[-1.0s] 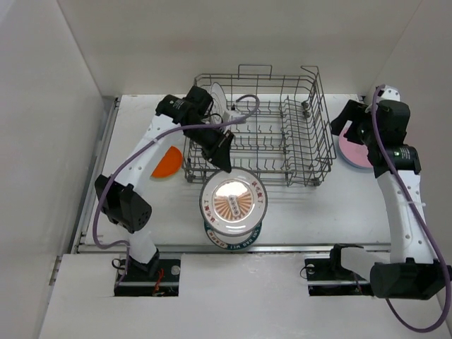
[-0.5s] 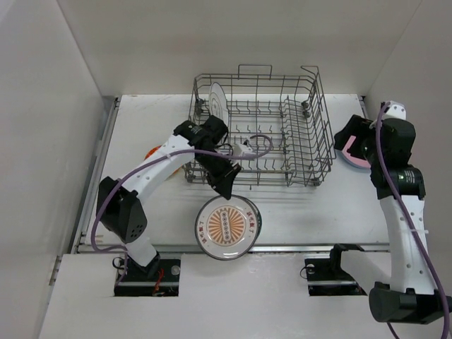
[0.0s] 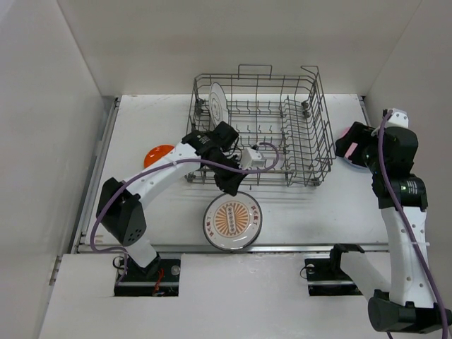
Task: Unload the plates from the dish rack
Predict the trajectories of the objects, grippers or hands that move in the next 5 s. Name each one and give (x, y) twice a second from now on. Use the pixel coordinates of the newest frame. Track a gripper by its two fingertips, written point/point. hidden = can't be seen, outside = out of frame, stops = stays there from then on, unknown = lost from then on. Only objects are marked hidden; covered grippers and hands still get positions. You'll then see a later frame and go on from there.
white plate with dark rim: (219, 107) (219, 107) (219, 107) hidden (219, 106) (219, 105) (215, 100) (214, 97) (222, 102) (236, 137) (238, 178)
robot's left gripper: (236, 193)/(236, 195) (232, 188)/(237, 201) (238, 158)/(249, 176) (211, 108)/(236, 119) (199, 109)/(220, 115) (210, 103)/(212, 104) (205, 94)/(208, 95) (200, 96)/(203, 96) (203, 95)/(205, 95) (221, 126)/(222, 126) (230, 159)/(231, 161)
robot's right gripper: (338, 141)/(360, 147) (338, 142)/(360, 149) (336, 144)/(359, 151) (326, 140)/(348, 146) (323, 127)/(344, 133) (318, 125)/(338, 130) (318, 116)/(337, 121) (318, 113)/(337, 118) (318, 111)/(337, 116) (324, 102)/(344, 107) (326, 105)/(347, 110)

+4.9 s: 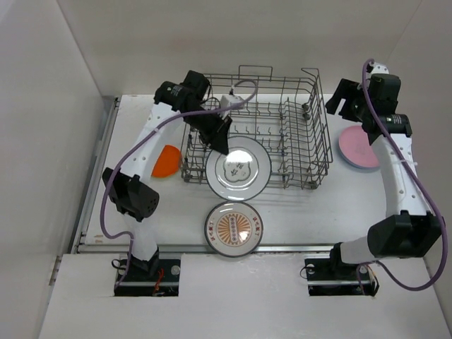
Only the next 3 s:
white plate with dark rim: (239, 168) (234, 219) (233, 228) stops
robot's left gripper: (228, 152)/(229, 154) (229, 205)/(229, 206) (230, 201)/(234, 213) (230, 181)/(236, 197) (143, 125)/(172, 127) (66, 155)/(95, 137) (70, 157)/(98, 140)
robot's right gripper: (327, 104)/(347, 109) (323, 115)/(344, 119) (322, 119)/(342, 124) (322, 119)/(343, 123) (337, 115)/(361, 123) (376, 113)/(405, 128) (400, 128)/(431, 148)

